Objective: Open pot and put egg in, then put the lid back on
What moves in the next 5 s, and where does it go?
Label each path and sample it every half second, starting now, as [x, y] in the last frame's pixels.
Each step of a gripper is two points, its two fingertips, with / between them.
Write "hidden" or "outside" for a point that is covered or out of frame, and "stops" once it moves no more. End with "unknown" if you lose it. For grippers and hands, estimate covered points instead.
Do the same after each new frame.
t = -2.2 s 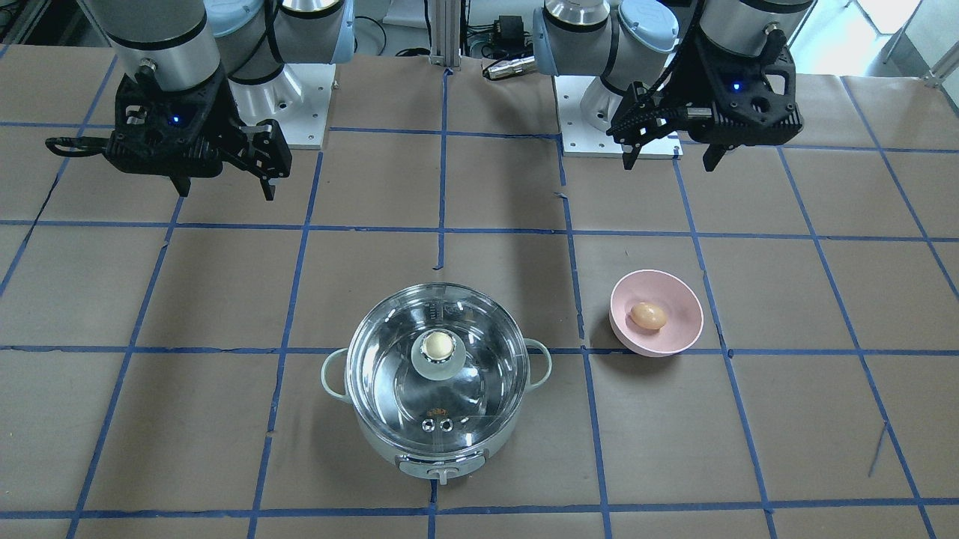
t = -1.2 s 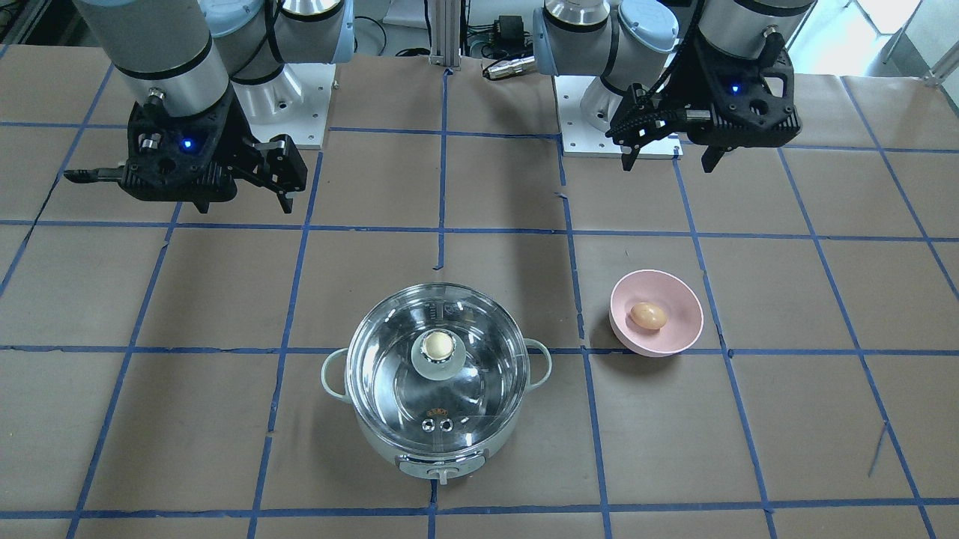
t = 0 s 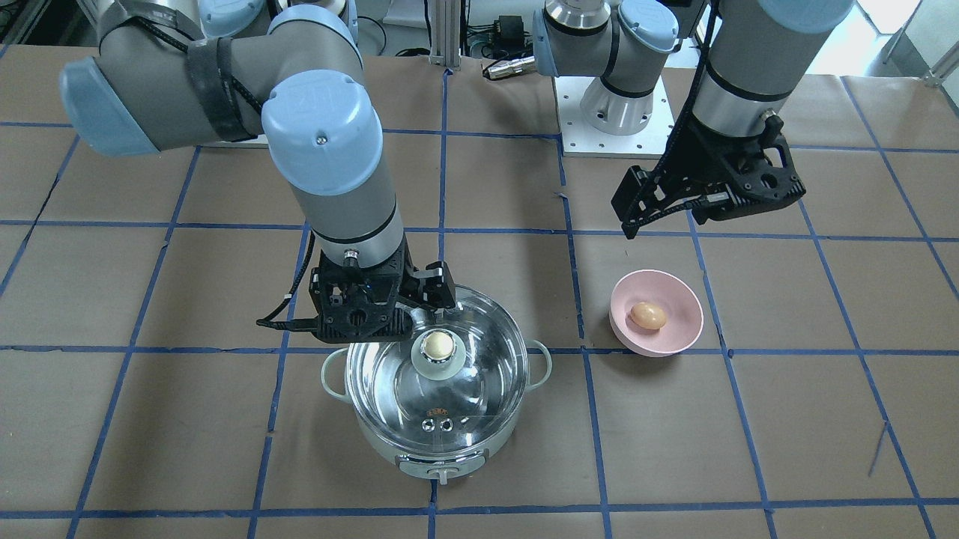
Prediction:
glass pot lid with knob: [436, 358] [436, 358] [436, 358] [436, 358] [436, 358] [436, 358] [436, 358] [382, 329] [301, 285] [281, 263] [269, 247]
robot's left gripper: [693, 221]/[629, 235] [695, 241]/[641, 264] [685, 256]/[645, 288] [677, 272]/[646, 309] [679, 274]/[654, 313] [674, 277]/[651, 316] [666, 292]/[645, 330] [662, 294]/[640, 331] stops
robot's right gripper: [429, 323]/[358, 325] [445, 359]/[374, 357] [468, 377]/[399, 376] [464, 357]/[401, 355] [461, 360]/[407, 359] [461, 362]/[413, 361] [455, 361]/[418, 361] [432, 325]/[392, 326] [304, 262]/[262, 259] [286, 237]/[245, 233] [285, 233]/[243, 230]

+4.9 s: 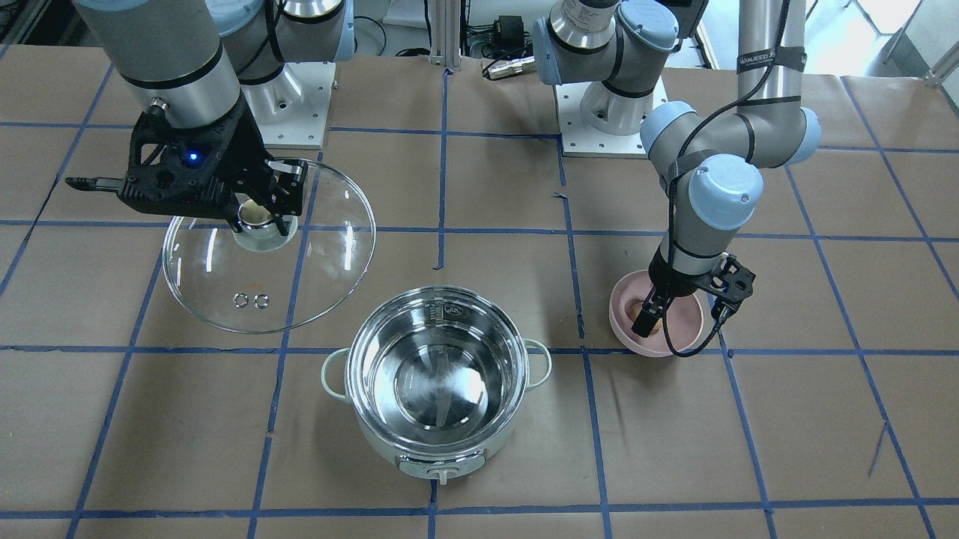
brown egg: [647, 316] [647, 316] [648, 318] [648, 322] [649, 327] hidden hidden hidden hidden [565, 328] [514, 365]
robot's left gripper: [661, 296]/[639, 333] [661, 303]/[636, 339] [660, 305]/[636, 340] [656, 308]/[635, 339] [649, 316]/[636, 335] [647, 316]/[635, 333] [651, 318]/[639, 335] [652, 311]/[639, 329] [625, 312]/[606, 328] [569, 316]/[544, 330] [510, 349]/[482, 360]
robot's right gripper: [285, 233]/[243, 230] [290, 232]/[248, 229] [293, 233]/[251, 231] [291, 232]/[250, 228] [298, 230]/[257, 226] [303, 232]/[262, 229] [304, 232]/[263, 230] [302, 233]/[261, 230] [295, 227]/[253, 224] stops

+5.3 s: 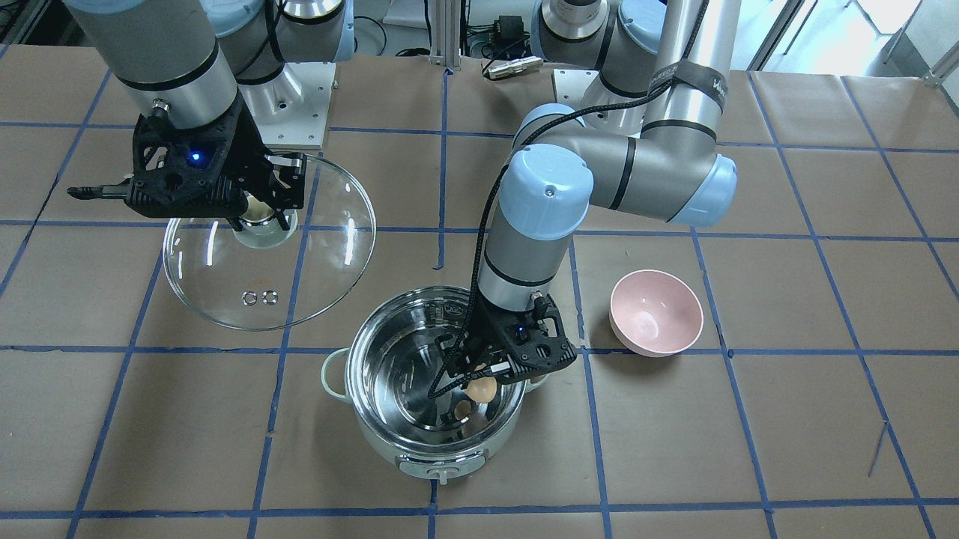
glass pot lid with knob: [270, 243] [271, 243] [277, 266] [288, 293] [327, 316] [365, 338] [398, 356] [413, 363] [428, 370] [437, 372] [437, 366]
brown egg: [481, 389] [465, 405] [453, 417] [441, 427] [436, 427] [430, 428] stops
robot's left gripper: [492, 374]/[464, 382] [474, 392]/[446, 399] [462, 402]/[434, 408] [459, 410]/[427, 416] [502, 387]/[437, 393] [598, 310]/[532, 315] [677, 208]/[607, 209] [714, 174]/[641, 175] [710, 173]/[637, 173] stops
robot's right gripper: [286, 228]/[243, 228] [287, 229]/[245, 229] [289, 247]/[247, 248] [297, 279]/[256, 280] [301, 285]/[260, 288] [359, 318]/[317, 320] [444, 357]/[404, 358] [459, 364]/[421, 364] stops

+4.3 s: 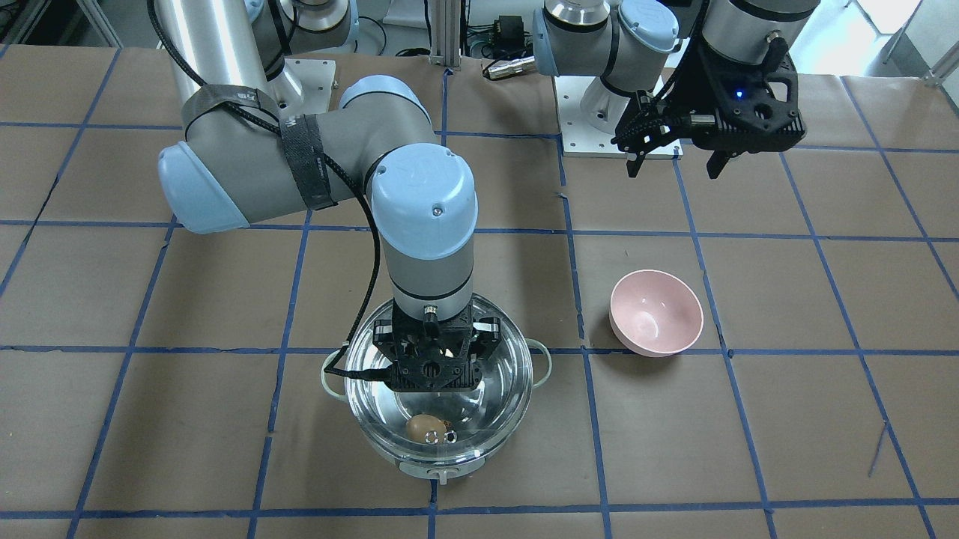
robot's right gripper: [458, 371]/[421, 371] [457, 368]/[420, 369] [457, 366]/[420, 366] [455, 361]/[419, 362] [455, 360]/[419, 361] [464, 359]/[409, 360] [393, 302]/[317, 301] [281, 238]/[205, 234] [274, 233]/[197, 228] stops

